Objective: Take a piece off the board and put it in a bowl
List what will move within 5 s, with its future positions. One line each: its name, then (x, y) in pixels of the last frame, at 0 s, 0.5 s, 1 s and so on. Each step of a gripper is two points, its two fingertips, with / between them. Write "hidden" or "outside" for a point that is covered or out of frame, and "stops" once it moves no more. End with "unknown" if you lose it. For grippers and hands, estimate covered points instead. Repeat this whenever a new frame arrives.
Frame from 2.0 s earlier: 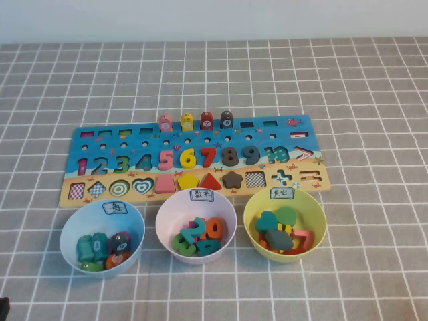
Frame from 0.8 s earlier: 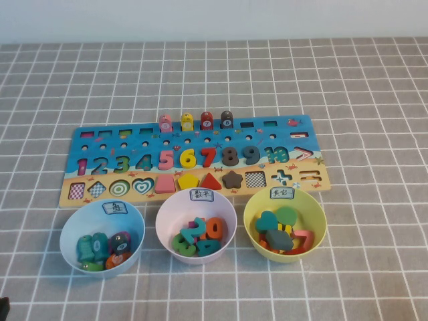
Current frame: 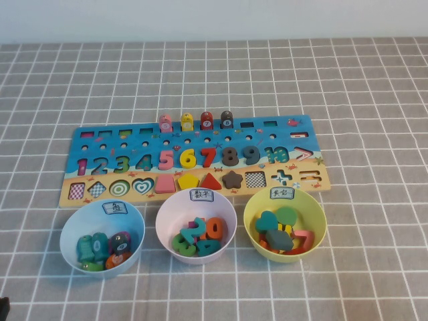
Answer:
black robot gripper: outside outside outside outside (247, 154)/(271, 149) (245, 155)/(268, 152) (244, 157)/(267, 154) (244, 159)/(267, 156) (247, 160)/(265, 158) (249, 161)/(263, 159) (247, 153)/(261, 150)

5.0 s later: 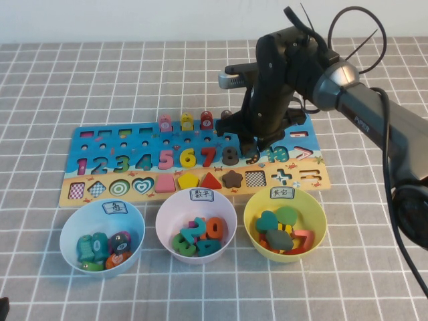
dark blue-grey number 9 piece: (249, 148) (249, 135) (244, 146) (230, 179) (216, 211) (199, 227) (193, 226) (199, 220) hidden hidden (215, 239)
black robot gripper: (247, 153)/(261, 150) (247, 140)/(262, 137) (241, 152)/(257, 147) (226, 185)/(241, 179) (212, 218)/(225, 210) (194, 233)/(207, 224) (189, 233)/(202, 224) (195, 229)/(208, 221) (195, 231)/(209, 223) (195, 233)/(210, 226) (193, 229)/(210, 216)

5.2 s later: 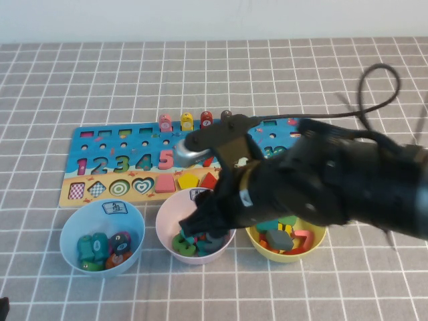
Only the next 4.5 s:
black robot gripper: (193, 227)/(211, 213) (250, 262)/(251, 240) outside outside outside outside outside outside outside outside

